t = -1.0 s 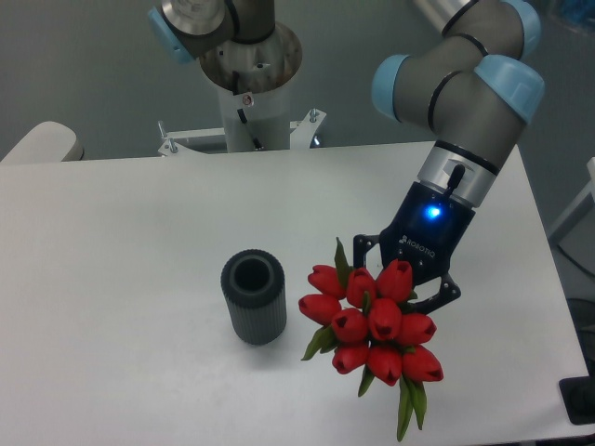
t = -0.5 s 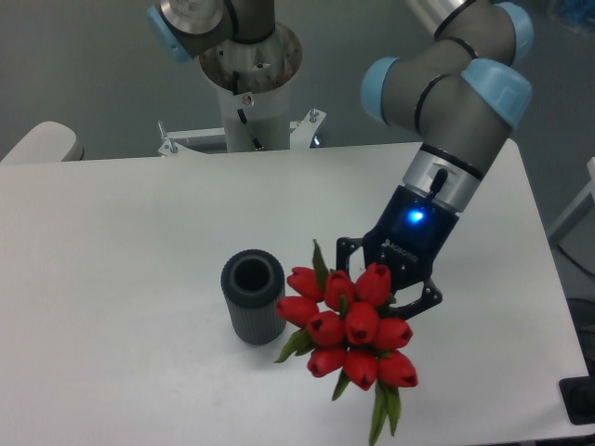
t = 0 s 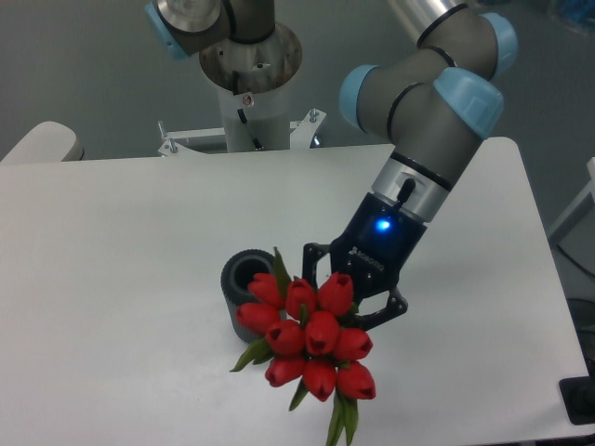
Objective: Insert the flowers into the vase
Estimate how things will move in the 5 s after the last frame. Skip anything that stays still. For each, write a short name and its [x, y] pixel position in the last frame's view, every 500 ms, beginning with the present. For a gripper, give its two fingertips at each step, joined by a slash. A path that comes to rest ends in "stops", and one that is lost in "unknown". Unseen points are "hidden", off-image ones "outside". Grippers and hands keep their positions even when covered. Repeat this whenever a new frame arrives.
red tulip bouquet: [309, 339] [293, 335] [289, 294] [274, 242] [250, 207] [230, 189] [222, 181] [220, 190] [230, 220] [238, 237] [242, 249]
gripper: [323, 348]/[309, 338] [309, 352]/[295, 342] [307, 317]/[293, 306] [289, 285]/[275, 272] [249, 248]/[237, 236] [234, 238]/[223, 227] [227, 230]/[216, 219] [226, 239]/[215, 228] [233, 263]/[224, 253] [239, 269]/[229, 259] [243, 278]/[233, 266]

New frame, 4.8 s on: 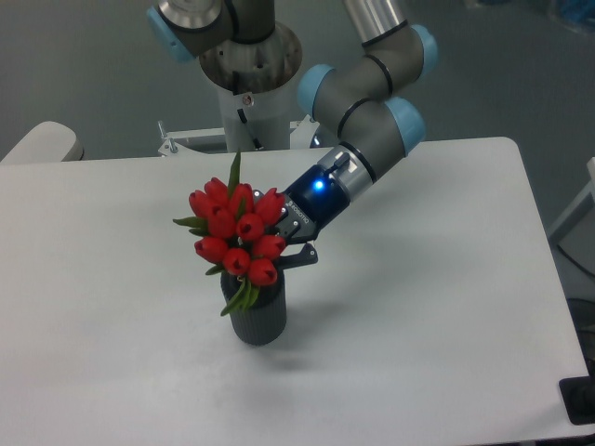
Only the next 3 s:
red tulip bouquet: [241, 243] [243, 261] [244, 272] stops
gripper: [241, 275]/[232, 264] [263, 286]/[239, 260] [282, 288]/[246, 250] [304, 281]/[262, 243] [413, 264]/[358, 237] [512, 258]/[446, 240] [553, 260]/[486, 241]

